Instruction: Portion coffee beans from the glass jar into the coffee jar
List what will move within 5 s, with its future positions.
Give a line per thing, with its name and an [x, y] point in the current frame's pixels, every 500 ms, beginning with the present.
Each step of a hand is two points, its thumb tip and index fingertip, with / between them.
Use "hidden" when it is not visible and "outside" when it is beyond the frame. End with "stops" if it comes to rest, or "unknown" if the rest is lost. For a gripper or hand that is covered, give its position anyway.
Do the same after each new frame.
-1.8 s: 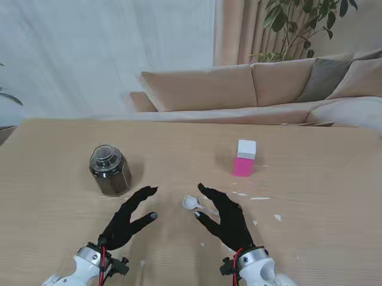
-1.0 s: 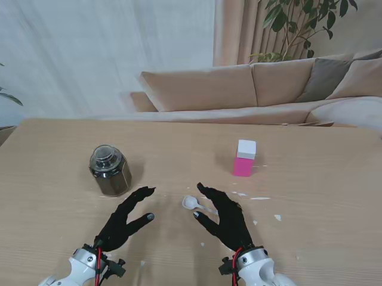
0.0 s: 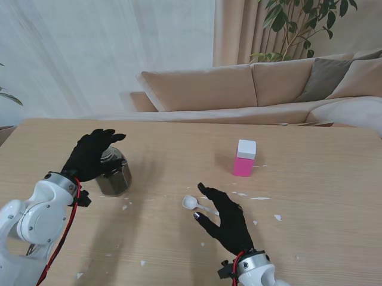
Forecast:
glass jar of coffee beans: [111, 175] [111, 175] [111, 175] [112, 175] [117, 175] [118, 176] [132, 178] [146, 179] [158, 179] [162, 179] [162, 179]
clear glass lid: [106, 157] [106, 157] [106, 157] [107, 158] [112, 159] [114, 160] [128, 162] [144, 163] [157, 163] [161, 163] [161, 163]
left robot hand: [122, 162]/[125, 136] [117, 163]/[119, 138] [113, 164]/[113, 140] [119, 167]/[118, 144] [123, 169]/[124, 146] [124, 169]/[125, 148] [138, 172]/[140, 150] [153, 172]/[156, 151] [165, 171]/[168, 150] [168, 171]/[172, 151] [167, 171]/[172, 152]

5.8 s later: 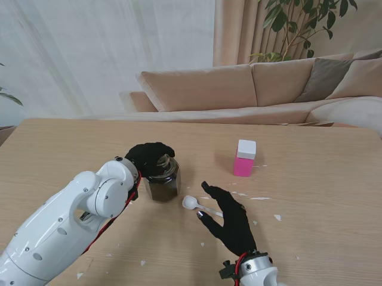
clear glass lid: [162, 163] [161, 163] [161, 162] [158, 159] [140, 153] [112, 156] [100, 174] [102, 179] [103, 181] stops
left robot hand: [165, 170]/[173, 154] [165, 171]/[173, 156] [164, 171]/[173, 156] [163, 168]/[171, 152] [145, 159]/[152, 143] [118, 161]/[122, 146] [108, 179]/[111, 164] [109, 184]/[111, 170] [110, 186]/[112, 171] [115, 185]/[115, 164] [123, 182]/[123, 159]
right robot hand: [199, 213]/[204, 183] [200, 213]/[204, 183] [200, 213]/[204, 183] [200, 213]/[204, 183] [199, 213]/[204, 183] [199, 213]/[204, 183] [199, 213]/[203, 183] [199, 213]/[203, 183] [199, 213]/[203, 183] [202, 211]/[206, 180] [213, 203]/[216, 173]

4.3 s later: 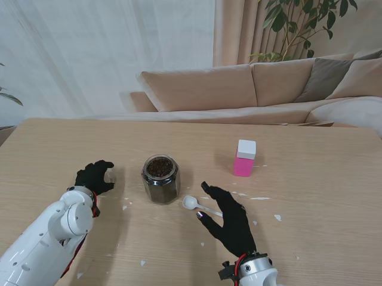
pink square jar: [244, 163] [244, 163] [244, 163] [244, 163] [244, 163] [244, 163] [244, 163] [243, 163] [234, 162] [212, 159] [192, 160]
white square cap: [247, 149] [247, 149] [247, 149] [247, 149] [247, 149] [247, 149] [247, 149] [246, 149] [239, 149] [220, 148] [202, 149]
left robot hand: [113, 186]/[113, 165] [120, 183]/[120, 161] [125, 193]/[126, 167] [129, 204]/[131, 176] [133, 209]/[137, 181] [131, 211]/[135, 183] [130, 213]/[134, 185] [129, 214]/[132, 186] [129, 212]/[133, 183] [132, 207]/[136, 177] [137, 204]/[139, 172]
right robot hand: [199, 213]/[203, 183] [209, 205]/[213, 175] [228, 188]/[230, 161] [242, 170]/[243, 145] [241, 163]/[239, 139] [234, 163]/[232, 133] [238, 162]/[235, 136] [241, 161]/[238, 139] [234, 160]/[230, 140] [215, 161]/[208, 137] [198, 164]/[189, 137]

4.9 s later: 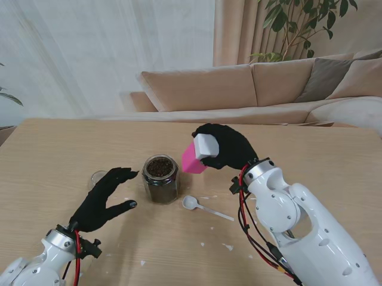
pink square jar: [196, 157] [175, 170] [155, 182] [149, 185] stops
white square cap: [207, 147] [186, 159] [166, 172] [157, 175] [154, 178] [152, 177] [151, 174] [152, 175] stops
left robot hand: [135, 204]/[138, 173] [144, 203]/[142, 166] [153, 203]/[146, 160] [155, 201]/[143, 163] [156, 202]/[140, 166] stops
right robot hand: [202, 161]/[193, 135] [183, 175]/[171, 147] [164, 188]/[150, 159] [155, 191]/[139, 163] [154, 193]/[133, 164] [150, 192]/[140, 150] [146, 190]/[143, 153] [150, 192]/[137, 155] [152, 197]/[134, 149] [145, 182]/[158, 154] [153, 190]/[142, 159]

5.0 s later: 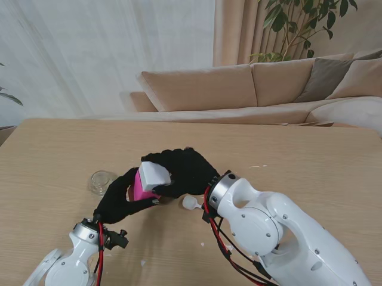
pink square jar: [147, 186] [148, 186] [148, 186] [149, 186] [149, 187] [150, 187] [150, 187] [151, 187] [151, 187] [145, 192] [138, 204]
white square cap: [155, 176] [155, 174] [155, 174] [156, 176] [156, 177] [157, 176] [158, 175] [159, 174] [163, 171] [186, 166] [228, 168]
left robot hand: [157, 201]/[141, 169] [157, 201]/[142, 168] [158, 201]/[142, 167] [158, 201]/[143, 168] [158, 201]/[143, 168] [159, 202]/[143, 168] [160, 202]/[144, 169] [160, 203]/[145, 169] [159, 203]/[146, 169] [153, 208]/[142, 174] [145, 219]/[135, 186]
right robot hand: [153, 190]/[142, 159] [153, 193]/[145, 146] [151, 191]/[153, 151] [160, 188]/[145, 160] [166, 185]/[137, 163] [163, 187]/[142, 161] [159, 189]/[147, 160] [160, 190]/[151, 159] [165, 187]/[155, 156] [186, 182]/[180, 151] [227, 183]/[226, 154]

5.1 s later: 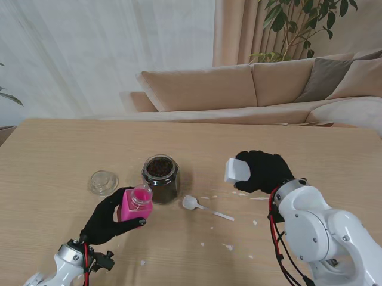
pink square jar: [137, 206] [139, 209] [140, 210] [139, 210] [138, 209] [134, 209] [130, 208] stops
white square cap: [238, 171] [271, 189] [276, 199] [274, 203] stops
left robot hand: [144, 222]/[134, 188] [147, 223]/[135, 191] [148, 224]/[137, 192] [147, 224]/[136, 192] [145, 224]/[135, 191] [142, 223]/[130, 191] [137, 221]/[125, 190] stops
right robot hand: [236, 185]/[236, 157] [269, 201]/[273, 176] [275, 210]/[277, 186] [274, 216]/[274, 191] [263, 210]/[266, 180] [226, 205]/[227, 183] [210, 210]/[209, 194] [204, 212]/[202, 202] [203, 212]/[200, 203] [200, 212]/[198, 204] [201, 210]/[198, 203]

